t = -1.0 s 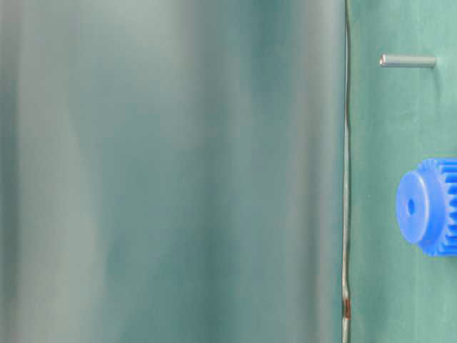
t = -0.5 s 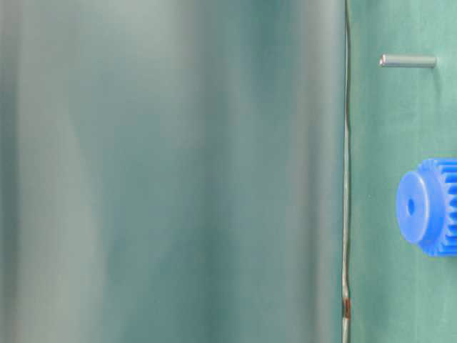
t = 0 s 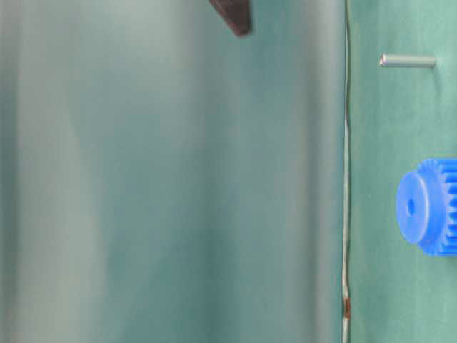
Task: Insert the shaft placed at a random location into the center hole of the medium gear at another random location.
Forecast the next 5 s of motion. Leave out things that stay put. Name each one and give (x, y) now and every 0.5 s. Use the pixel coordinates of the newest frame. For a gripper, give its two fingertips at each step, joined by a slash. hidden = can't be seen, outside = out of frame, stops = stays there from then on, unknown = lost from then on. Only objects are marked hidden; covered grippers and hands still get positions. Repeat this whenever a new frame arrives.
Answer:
silver metal shaft: (408, 61) (408, 61) (408, 61) (407, 62) (406, 62) (379, 65) (345, 68) (337, 111) (347, 182) (360, 207) (378, 206)
black robot gripper: (243, 34)/(239, 29) (364, 73)/(349, 67) (389, 78)/(371, 70) (392, 76)/(378, 71) (393, 76)/(385, 74) (366, 79)/(360, 77) (331, 82)/(326, 80) (322, 126)/(317, 122) (332, 198)/(327, 193) (344, 223)/(339, 218) (362, 223)/(357, 217)

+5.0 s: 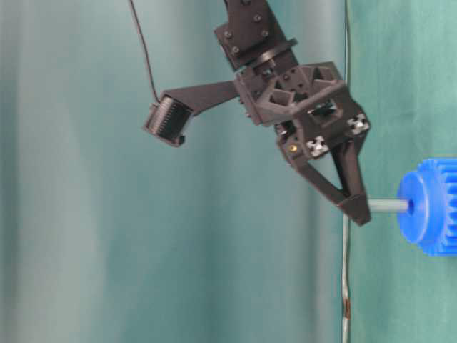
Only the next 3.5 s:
silver metal shaft: (379, 206) (395, 206) (405, 206) (420, 206) (421, 206) (430, 207) stops
black robot gripper: (363, 223)/(358, 217) (379, 223)/(373, 217) (389, 222)/(383, 217) (404, 222)/(397, 217) (404, 222)/(398, 217) (413, 229)/(390, 213) (357, 222)/(340, 208) (322, 218)/(308, 205)

